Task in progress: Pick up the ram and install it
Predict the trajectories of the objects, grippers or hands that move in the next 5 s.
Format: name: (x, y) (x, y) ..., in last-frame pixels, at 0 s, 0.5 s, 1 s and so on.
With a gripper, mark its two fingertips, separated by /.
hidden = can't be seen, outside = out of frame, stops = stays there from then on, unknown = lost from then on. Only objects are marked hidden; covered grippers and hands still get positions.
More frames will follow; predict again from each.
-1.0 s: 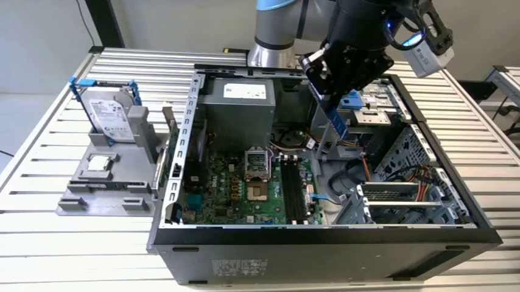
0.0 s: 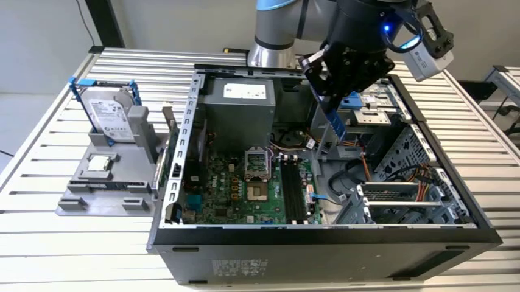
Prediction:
RAM stick: (327, 111) (327, 114) (327, 115) (327, 116) (326, 117) (326, 117) (326, 118) (325, 118) (324, 122) (322, 127) (321, 132)
gripper: (328, 110)/(328, 110) (328, 114)/(328, 114) (327, 115)/(327, 115) (326, 116)/(326, 116) (326, 117)/(326, 117) (326, 117)/(326, 117) (326, 117)/(326, 117) (326, 117)/(326, 117) (324, 121)/(324, 121) (323, 125)/(323, 125) (322, 130)/(322, 130)

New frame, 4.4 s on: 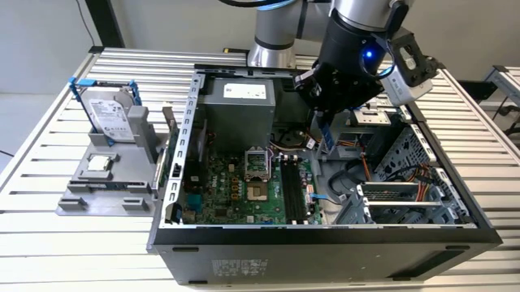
RAM stick: (323, 126) (321, 131) (320, 137) (319, 142) (319, 148) (319, 156) (318, 162) (317, 167) (314, 169) (311, 171) (310, 171)
gripper: (323, 124)/(323, 124) (322, 129)/(322, 129) (321, 133)/(321, 133) (320, 137)/(320, 137) (319, 144)/(319, 144) (319, 150)/(319, 150) (318, 159)/(318, 159) (317, 166)/(317, 166) (313, 167)/(313, 167) stops

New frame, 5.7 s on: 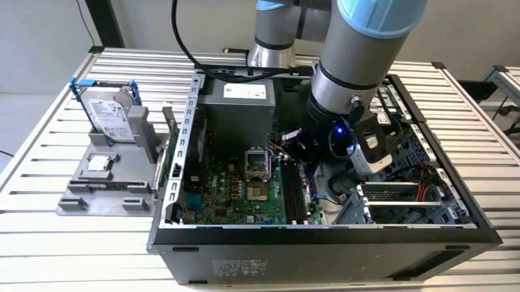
RAM stick: (308, 171) (307, 174) (307, 176) (306, 179) (306, 181) (305, 182) stops
gripper: (309, 171)/(309, 171) (308, 173)/(308, 173) (308, 176)/(308, 176) (307, 178)/(307, 178) (307, 180)/(307, 180) (306, 181)/(306, 181) (306, 183)/(306, 183) stops

